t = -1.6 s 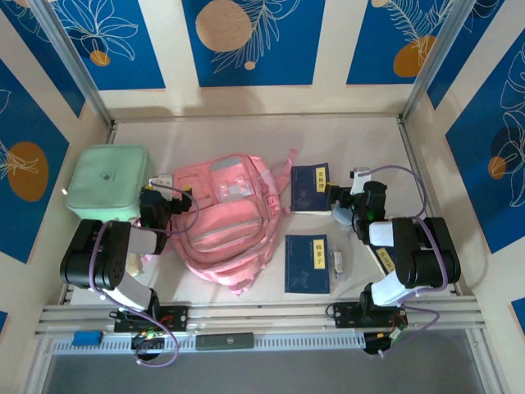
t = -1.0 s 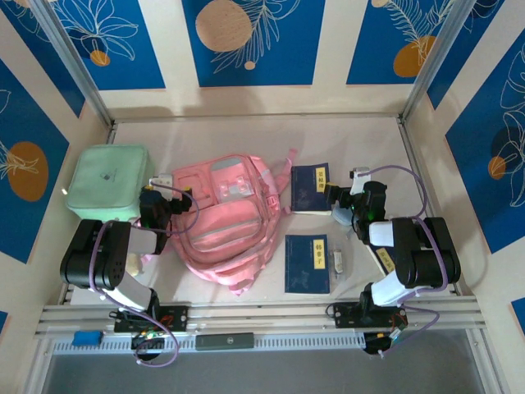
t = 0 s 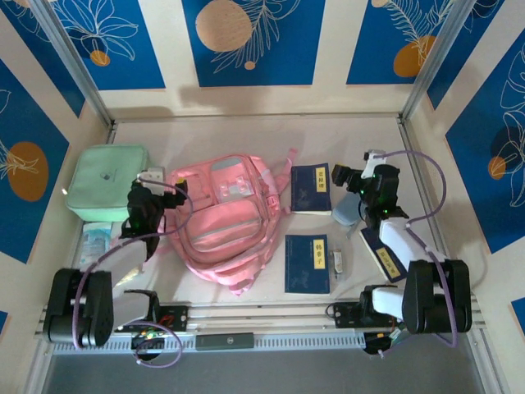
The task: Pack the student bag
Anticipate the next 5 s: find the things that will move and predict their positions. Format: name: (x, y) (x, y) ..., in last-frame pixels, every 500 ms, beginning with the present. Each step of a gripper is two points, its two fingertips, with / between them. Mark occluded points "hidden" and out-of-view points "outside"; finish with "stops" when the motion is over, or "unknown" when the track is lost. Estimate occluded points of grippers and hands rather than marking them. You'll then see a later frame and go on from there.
pink backpack: (221, 218) (221, 218) (221, 218) (221, 218) (223, 217) (235, 205) (246, 198) (245, 199) (245, 194) (245, 186) (251, 178)
robot's left gripper: (149, 178)/(179, 179) (147, 188)/(172, 177) (170, 228)/(192, 215) (186, 253)/(211, 242) (189, 259)/(214, 248) (199, 233)/(224, 223) (192, 187)/(217, 179) (202, 202)/(229, 197) (234, 253)/(260, 252) (207, 236)/(233, 228) (195, 198)/(220, 191)
robot's right gripper: (341, 166)/(368, 170) (339, 176)/(360, 190) (281, 196)/(305, 203) (265, 189)/(283, 192) (268, 188)/(270, 189) (286, 171)/(286, 171) (288, 206)/(292, 208) (296, 206)/(311, 217) (295, 203)/(302, 209) (288, 203)/(288, 203) (279, 209)/(279, 209)

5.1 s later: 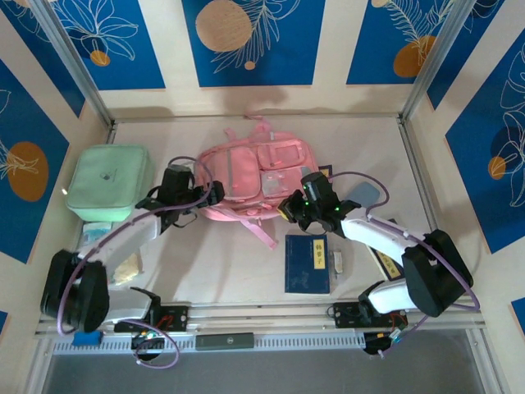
pink backpack: (253, 176) (252, 177) (252, 177) (252, 177) (252, 177) (245, 180) (238, 184) stops
robot's left gripper: (193, 195)/(218, 189) (210, 218)/(229, 219) (247, 235)/(263, 241) (254, 223)/(266, 226) (259, 221)/(260, 222) (244, 227)/(245, 227) (231, 232)/(232, 232) (235, 239)/(236, 239) (239, 240)/(239, 240) (241, 241)/(242, 241) (232, 236)/(232, 236)
robot's right gripper: (280, 209)/(281, 209) (281, 209)/(281, 210) (281, 209)/(281, 210) (281, 210)/(281, 210) (281, 210)/(281, 210) (280, 206)/(281, 206) (281, 191)/(281, 191) (284, 179)/(296, 190) (255, 216)/(270, 232) (255, 221)/(256, 222) (275, 197)/(276, 198)

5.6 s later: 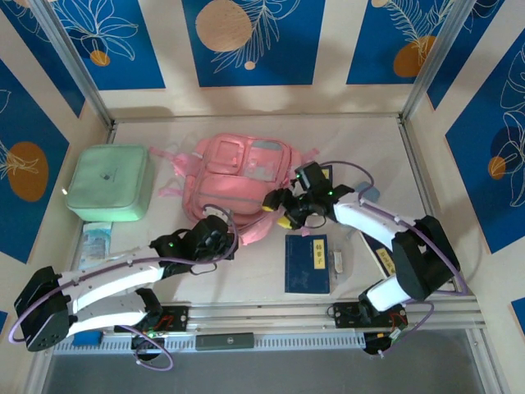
robot's left gripper: (235, 239)/(236, 239) (238, 240)/(239, 240) (231, 235)/(232, 235) (226, 236)/(227, 236) (234, 234)/(234, 234) (237, 237)/(237, 237) (230, 233)/(231, 233) (222, 228)/(223, 228) (227, 229)/(227, 229) (225, 230)/(226, 230) (212, 218)/(213, 218)
robot's right gripper: (265, 208)/(279, 220) (252, 220)/(258, 226) (272, 213)/(272, 213) (278, 200)/(287, 206) (262, 219)/(277, 232) (255, 224)/(267, 236) (271, 218)/(272, 219) (286, 202)/(297, 209) (258, 220)/(279, 237) (262, 222)/(265, 224) (268, 213)/(269, 213)

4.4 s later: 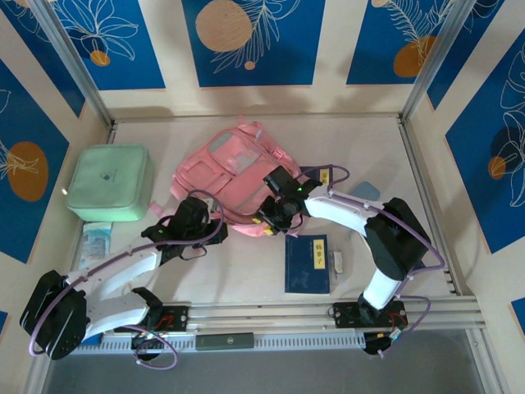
pink backpack: (236, 181) (235, 178) (235, 175) (235, 176) (233, 177) (232, 178) (228, 181) (218, 188) stops
blue notebook with yellow label: (307, 264) (307, 264) (307, 264) (307, 264) (307, 264) (307, 264) (307, 264) (307, 264) (307, 264) (300, 263) (287, 260)
robot's left gripper: (226, 230)/(226, 230) (214, 219)/(215, 219) (206, 215)/(206, 214) (198, 199)/(201, 199) (192, 201)/(204, 198) (209, 220)/(221, 218) (203, 226)/(218, 224) (206, 231)/(220, 228) (250, 260)/(265, 262) (269, 262)/(283, 263) (261, 260)/(277, 261)
robot's right gripper: (259, 221)/(266, 227) (268, 213)/(268, 214) (267, 214)/(267, 214) (233, 213)/(244, 220) (250, 207)/(266, 213) (277, 194)/(293, 199) (253, 205)/(264, 207) (244, 219)/(261, 221) (311, 250)/(329, 256) (311, 259)/(330, 266) (293, 252)/(312, 260)

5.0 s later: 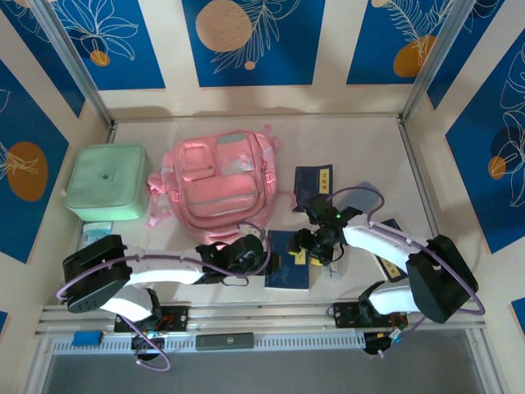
blue notebook with yellow label: (287, 260) (287, 260) (287, 259) (286, 258) (287, 254) (283, 238) (268, 214) (259, 201) (261, 193) (266, 185) (271, 186)
robot's left gripper: (261, 260)/(276, 261) (265, 263)/(274, 263) (264, 262)/(272, 262) (264, 262)/(272, 262) (264, 262)/(274, 262) (251, 228)/(263, 227) (233, 214)/(244, 211) (242, 212)/(246, 211) (246, 204)/(247, 204) (249, 196)/(250, 196) (247, 198)/(248, 197)
robot's right gripper: (294, 252)/(312, 260) (294, 259)/(313, 266) (290, 254)/(307, 260) (294, 257)/(303, 259) (300, 256)/(300, 256) (300, 239)/(300, 239) (284, 213)/(284, 213) (277, 206)/(277, 206) (274, 203)/(290, 215) (271, 199)/(279, 208) (272, 205)/(274, 207)

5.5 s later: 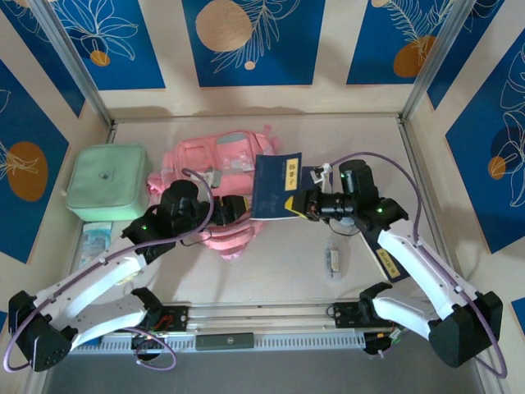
pink backpack: (219, 189) (219, 189) (219, 189) (220, 194) (222, 200) (222, 203) (220, 202) (218, 202) (218, 202) (221, 203) (223, 205)
blue notebook with yellow label: (276, 187) (291, 195) (306, 204) (301, 206) (297, 208) (284, 208) (261, 204) (237, 201) (224, 199) (226, 200) (228, 201)
robot's left gripper: (235, 202)/(246, 201) (221, 203)/(240, 214) (230, 200)/(246, 214) (236, 205)/(241, 209) (235, 193)/(235, 193) (227, 175)/(227, 176) (227, 172)/(228, 173) (224, 166)/(224, 167) stops
robot's right gripper: (288, 205)/(289, 206) (314, 217)/(315, 218) (315, 218)/(316, 219) (314, 219)/(315, 220) (315, 220)/(316, 222) (294, 227)/(295, 228) (267, 234)/(269, 235) (239, 211)/(241, 212) (237, 210)/(245, 212) (243, 229)/(245, 229) (249, 229)/(252, 230)

